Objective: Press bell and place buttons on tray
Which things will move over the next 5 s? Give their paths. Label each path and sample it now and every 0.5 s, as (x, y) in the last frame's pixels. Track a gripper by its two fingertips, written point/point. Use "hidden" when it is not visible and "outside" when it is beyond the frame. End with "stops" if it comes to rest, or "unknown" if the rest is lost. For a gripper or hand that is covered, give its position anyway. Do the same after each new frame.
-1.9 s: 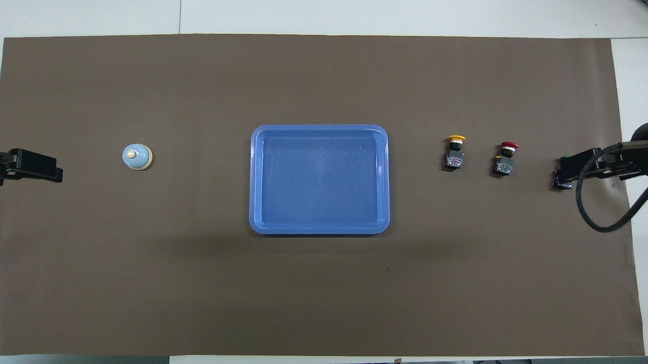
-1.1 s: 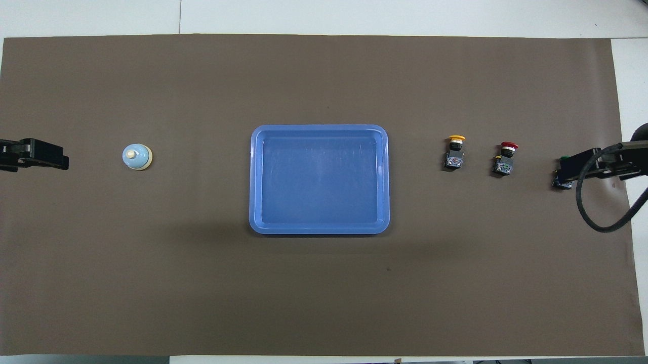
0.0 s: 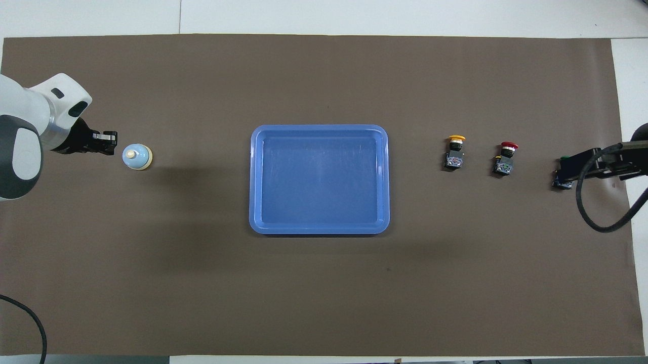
robot's left gripper: (114, 148)/(113, 148) (121, 145)/(120, 145) (127, 148)/(127, 148) (93, 146)/(88, 147) (52, 167)/(2, 171) (57, 172)/(4, 176) (62, 178)/(10, 180) (55, 178)/(2, 181) stops
robot's right gripper: (621, 172)/(563, 176) (621, 172)/(563, 176) (621, 172)/(563, 176) (621, 172)/(563, 176) (621, 172)/(563, 176) (621, 174)/(564, 177) (626, 174)/(569, 177) (591, 171)/(537, 173) (518, 167)/(475, 163) (483, 164)/(446, 159) (473, 154)/(438, 149)

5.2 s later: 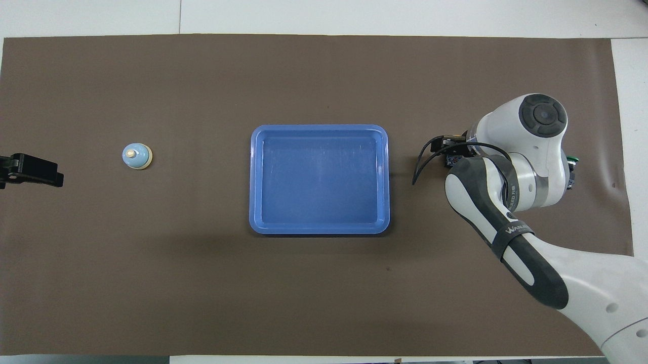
yellow push button: (455, 153) (454, 152) (448, 142) (389, 144) (351, 169) (354, 179) stops
robot's right gripper: (470, 154)/(436, 149) (458, 154)/(443, 151) (453, 149)/(436, 146) (374, 169)/(358, 163) (361, 179)/(347, 173) (366, 184)/(346, 175) (407, 168)/(373, 148) (510, 157)/(470, 144) (537, 170)/(500, 162) (524, 169)/(489, 161) (517, 169)/(484, 161)

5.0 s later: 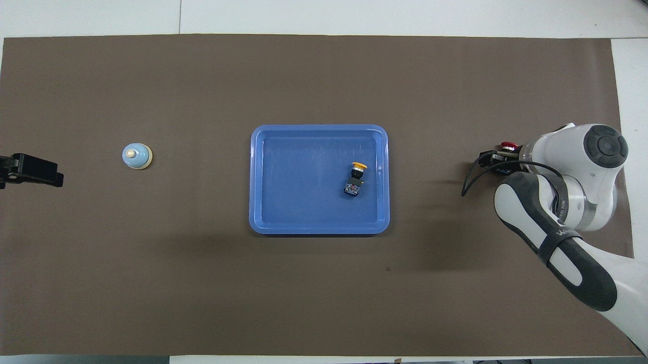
red push button: (504, 159) (504, 159) (482, 154) (441, 143) (347, 153) hidden hidden (319, 172) stops
robot's right gripper: (516, 168)/(484, 162) (508, 164)/(493, 160) (506, 159)/(490, 157) (428, 151)/(410, 147) (348, 165)/(331, 160) (322, 169)/(307, 166) (328, 178)/(306, 171) (380, 160)/(344, 145) (500, 141)/(457, 129) (596, 162)/(555, 153) (590, 176)/(552, 169)

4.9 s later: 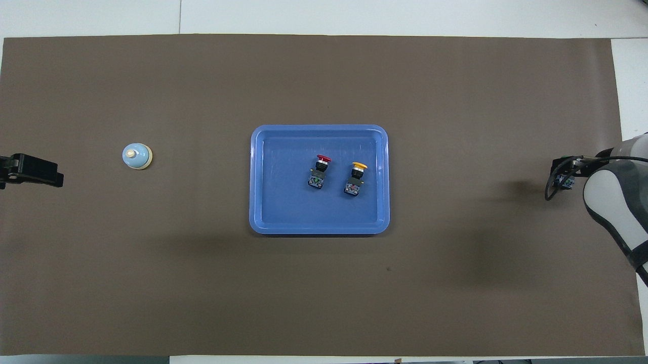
green push button: (565, 173) (565, 173) (565, 173) (555, 166) (511, 149) (423, 142) (373, 152) hidden hidden (281, 188) (281, 188)
robot's left gripper: (53, 178)/outside (53, 178)/outside (53, 178)/outside (53, 178)/outside (53, 178)/outside (53, 178)/outside (53, 178)/outside (53, 178)/outside (53, 178)/outside (53, 178)/outside (59, 171)/(28, 172)
robot's right gripper: (592, 177)/(554, 170) (580, 171)/(543, 166) (575, 174)/(544, 169) (563, 174)/(548, 172) (521, 150)/(504, 149) (396, 160)/(379, 158) (313, 174)/(297, 173) (292, 183)/(276, 183) (291, 188)/(271, 187) (320, 180)/(282, 174) (410, 139)/(368, 128)

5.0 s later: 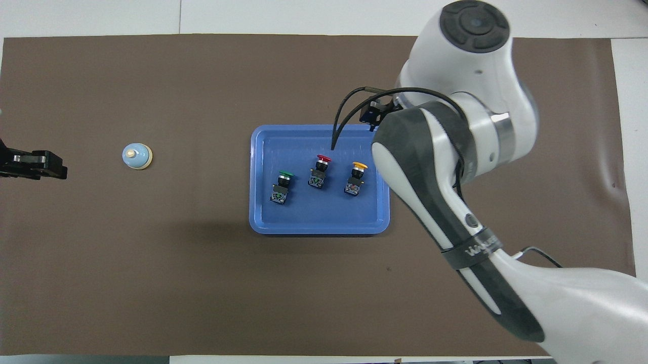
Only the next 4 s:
robot's left gripper: (59, 170)/(32, 172) (91, 153)/(90, 153) (109, 149)/(109, 149) (119, 148)/(119, 148) (122, 146)/(121, 146) (125, 148)/(124, 148) (129, 150)/(129, 150) (108, 153)/(104, 153) (62, 153)/(16, 156)
robot's right gripper: (420, 136)/(377, 126) (500, 124)/(454, 122) (600, 140)/(548, 140) (647, 179)/(588, 176) outside/(593, 177) stops

